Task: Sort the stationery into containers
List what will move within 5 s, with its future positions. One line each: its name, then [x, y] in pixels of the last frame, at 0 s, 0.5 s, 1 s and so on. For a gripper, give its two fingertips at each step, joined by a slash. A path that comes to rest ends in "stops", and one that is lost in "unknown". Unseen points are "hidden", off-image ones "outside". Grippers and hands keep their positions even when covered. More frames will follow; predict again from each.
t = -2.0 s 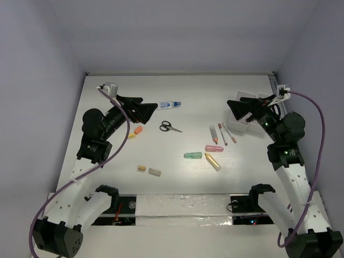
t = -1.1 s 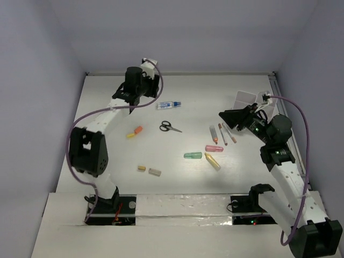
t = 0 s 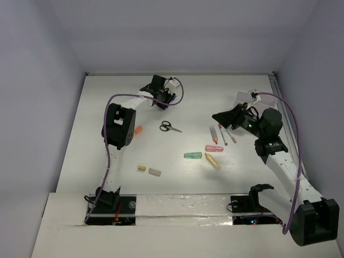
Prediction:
clear glue bottle with blue cap: [168, 103] [169, 92] [183, 102] [189, 104] [190, 104] hidden hidden hidden hidden [240, 99] [240, 99]
robot's left gripper: [164, 104]/[168, 106] [164, 97]/[168, 99] [181, 103]/[185, 105] [187, 106]/[190, 108] [188, 108]/[192, 111] [172, 101]/[183, 111] [157, 113]/[170, 123] [155, 113]/[169, 124] [155, 114]/[169, 124] [153, 113]/[167, 122] [141, 110]/[157, 116]
robot's right gripper: [212, 116]/[216, 114] [208, 113]/[215, 114] [187, 104]/[195, 103] [185, 103]/[193, 102] [186, 102]/[190, 102] [201, 81]/[206, 81] [244, 79]/[250, 82] [249, 87]/[254, 89] [245, 85]/[258, 90] [223, 85]/[223, 85] [167, 119]/[173, 114]

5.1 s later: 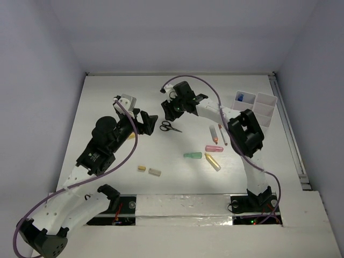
black-handled scissors: [170, 127] [169, 127] [166, 128] [165, 124] [190, 97] [243, 86] [243, 92] [243, 99] [241, 106] [239, 109] hidden
robot's right gripper: [166, 119]/[171, 114] [166, 122]/[170, 118] [162, 122]/[164, 120] [164, 121]/[164, 121] [196, 84]/[196, 84] [254, 83]/[254, 83] [258, 90]/[258, 90] [255, 97]/[255, 97] [250, 99]/[257, 101] [249, 93]/[253, 94] [220, 126]/[223, 126]

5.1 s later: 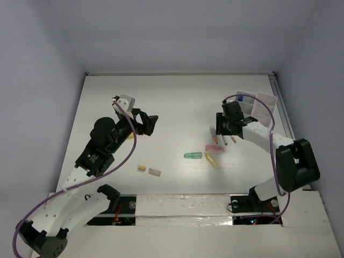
white marker with brown cap: [223, 134] [223, 134] [221, 134] [218, 131] [218, 127] hidden hidden hidden hidden [236, 122] [236, 122]
robot's right gripper: [217, 131]/[224, 131] [221, 133]/[226, 133] [220, 129]/[221, 129] [216, 125]/[219, 125] [219, 113]/[220, 113] [244, 99]/[245, 100] [252, 101]/[252, 102] [252, 105]/[252, 105] [249, 105]/[252, 106] [245, 107]/[246, 108] [228, 128]/[239, 131]

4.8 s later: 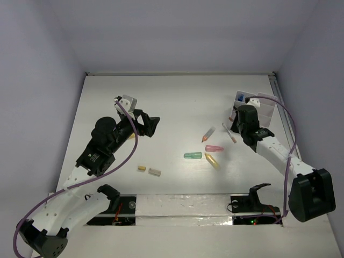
white marker with peach cap: [229, 133] [229, 133] [229, 133] [228, 132] [226, 130] [224, 124] [220, 118] [210, 124] [200, 130] stops
robot's left gripper: [143, 110]/[159, 117] [142, 110]/[158, 117] [143, 110]/[158, 118] [143, 110]/[158, 118] [143, 110]/[158, 118] [143, 110]/[158, 118] [147, 112]/[162, 119] [171, 116]/[179, 118] [195, 116]/[201, 116] [201, 114]/[202, 114] [203, 110]/[204, 111]
robot's right gripper: [234, 123]/[237, 124] [228, 136]/[240, 139] [225, 136]/[237, 139] [226, 137]/[234, 139] [228, 139]/[231, 139] [225, 137]/[227, 137] [218, 126]/[220, 126] [201, 130]/[202, 130] [200, 135]/[201, 135] [200, 136]/[201, 135] [198, 134]/[207, 131]

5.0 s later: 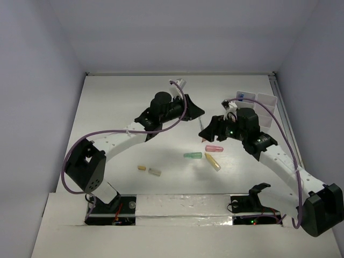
white marker with peach cap: [202, 127] [219, 118] [238, 108] [239, 112] [239, 113] [238, 120] [238, 120] hidden [238, 120] stops
robot's left gripper: [203, 111]/[204, 111] [212, 94]/[214, 94] [240, 95]/[241, 96] [247, 95]/[249, 96] [245, 98]/[247, 99] [237, 102]/[246, 107] [224, 72]/[242, 81] [161, 78]/[183, 82] [132, 105]/[154, 107] [124, 110]/[145, 111] [125, 109]/[146, 112]
robot's right gripper: [198, 134]/[207, 132] [222, 120]/[238, 123] [251, 115]/[265, 122] [249, 118]/[264, 125] [247, 118]/[262, 125] [248, 118]/[262, 124] [237, 120]/[251, 124] [208, 137]/[212, 137] [182, 153]/[193, 145] [184, 161]/[193, 151] [188, 156]/[190, 153]

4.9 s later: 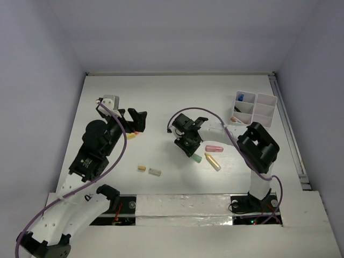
green translucent highlighter: [194, 156] [190, 136] hidden hidden hidden hidden hidden hidden hidden hidden hidden
robot's right gripper: [188, 156]/[190, 153] [187, 131]/[190, 130] [262, 84]/[266, 86] [274, 91]/[277, 94] [269, 92]/[272, 94] [266, 90]/[272, 94] [265, 85]/[266, 86] [214, 130]/[215, 130] [204, 150]/[217, 152] [204, 147]/[218, 151] [208, 144]/[219, 146]

